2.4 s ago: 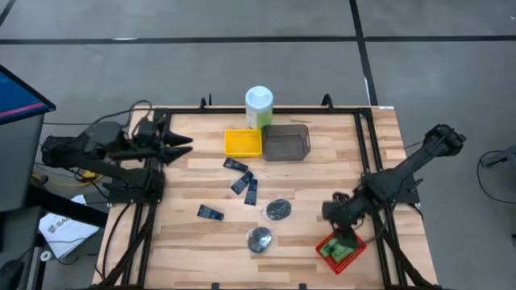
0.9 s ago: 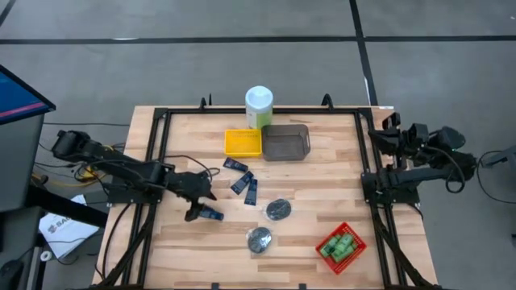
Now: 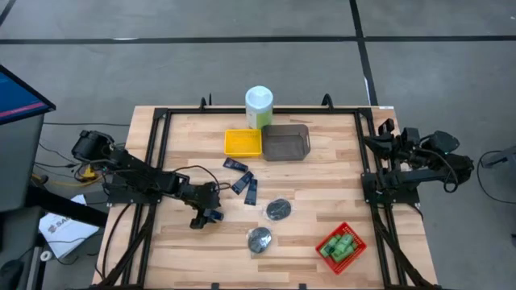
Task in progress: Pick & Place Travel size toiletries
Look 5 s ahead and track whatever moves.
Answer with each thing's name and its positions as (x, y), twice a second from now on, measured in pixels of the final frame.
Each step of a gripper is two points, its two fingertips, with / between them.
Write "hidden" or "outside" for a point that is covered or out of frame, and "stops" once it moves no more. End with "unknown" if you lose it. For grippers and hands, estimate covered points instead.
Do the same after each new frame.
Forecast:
dark blue toiletry tube: (210, 213) (211, 211) (215, 199) (223, 180) (231, 162) (239, 143) (240, 146) stops
robot's left gripper: (219, 207)/(215, 222) (220, 206)/(218, 215) (225, 197)/(224, 205) (237, 149)/(239, 157) (247, 133)/(249, 140) (248, 138)/(249, 145) (249, 140)/(250, 148) (248, 138)/(250, 148) (236, 152)/(235, 165) (234, 182)/(233, 195) (240, 175)/(244, 186)

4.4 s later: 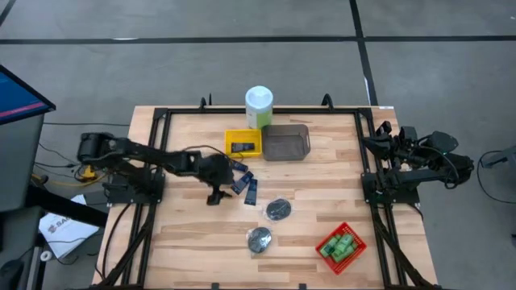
dark blue toiletry tube: (242, 182) (242, 182) (242, 182) (243, 181) (244, 183) (244, 164) (234, 131) (243, 135) (244, 137) stops
robot's left gripper: (234, 182)/(232, 195) (239, 176)/(243, 187) (242, 175)/(247, 187) (241, 177)/(246, 186) (242, 181)/(245, 187) (243, 161)/(246, 167) (232, 128)/(236, 134) (242, 132)/(244, 138) (246, 134)/(247, 140) (246, 134)/(247, 141) (244, 127)/(246, 136)

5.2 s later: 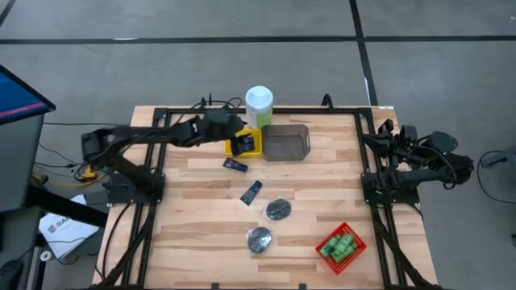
dark blue toiletry tube: (252, 193) (252, 193) (252, 193) (252, 193) (254, 191) (256, 188) (256, 188) (256, 188) (255, 184) (251, 168) (247, 152)
robot's left gripper: (247, 125)/(251, 134) (257, 156)/(262, 169) (255, 174)/(263, 187) (255, 180)/(262, 190) (257, 185)/(260, 190) (255, 148)/(259, 154) (264, 161)/(266, 169) (266, 175)/(270, 190) (263, 180)/(268, 191) (264, 183)/(266, 188) (261, 162)/(264, 168)

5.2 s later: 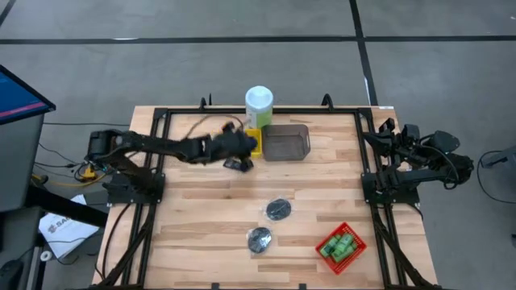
dark blue toiletry tube: (235, 165) (235, 165) (235, 165) (235, 166) (235, 167) (235, 167) (235, 168) (235, 169) (235, 169) (236, 174) (236, 179)
robot's left gripper: (253, 140)/(256, 146) (247, 125)/(250, 131) (252, 144)/(253, 150) (253, 144)/(255, 153) (244, 128)/(248, 141) (227, 164)/(230, 177) (224, 165)/(229, 179) (225, 162)/(231, 175) (227, 166)/(230, 175) (229, 172)/(231, 177) (233, 170)/(235, 174)

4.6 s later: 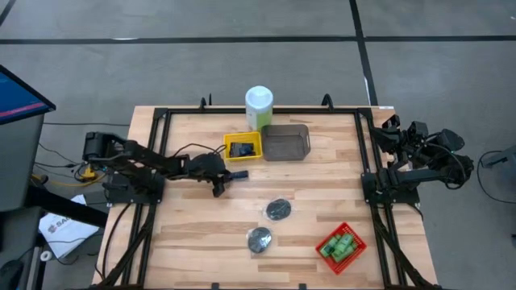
dark blue toiletry tube: (236, 176) (236, 180) (236, 180) (236, 180) (237, 180) (238, 179) (235, 159) (231, 134) (239, 136) (243, 140) (243, 140)
robot's left gripper: (230, 174)/(232, 179) (234, 169)/(235, 173) (239, 169)/(241, 183) (246, 172)/(249, 187) (244, 176)/(247, 185) (246, 176)/(248, 182) (243, 146)/(246, 152) (238, 124)/(241, 129) (247, 131)/(249, 137) (247, 133)/(250, 144) (218, 106)/(223, 116)
robot's right gripper: (369, 129)/(369, 129) (369, 129)/(369, 129) (369, 129)/(369, 129) (370, 128)/(370, 128) (371, 128)/(371, 128) (371, 128)/(371, 128) (371, 128)/(371, 128) (373, 127)/(373, 127) (373, 126)/(373, 126) (373, 126)/(373, 126) (344, 131)/(347, 125)

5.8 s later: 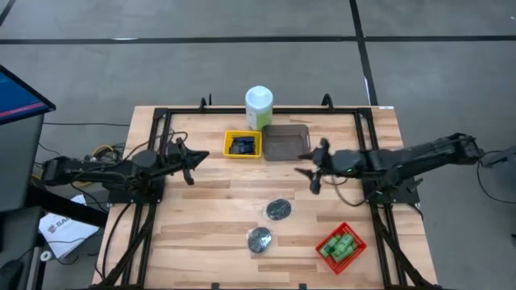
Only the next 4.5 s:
round dark wrapped soap: (278, 209) (278, 209) (277, 209) (277, 209) (268, 203) (257, 188) (268, 161) (279, 134) (285, 134) (286, 137)
robot's left gripper: (209, 152)/(209, 152) (210, 159)/(210, 159) (211, 166)/(211, 166) stops
robot's right gripper: (295, 167)/(298, 157) (280, 195)/(280, 184) (277, 204)/(277, 194) (278, 199)/(278, 199) (270, 195)/(270, 195) (259, 181)/(259, 181) (263, 142)/(263, 142) (283, 125)/(283, 125) (286, 129)/(286, 129) (288, 132)/(288, 132)

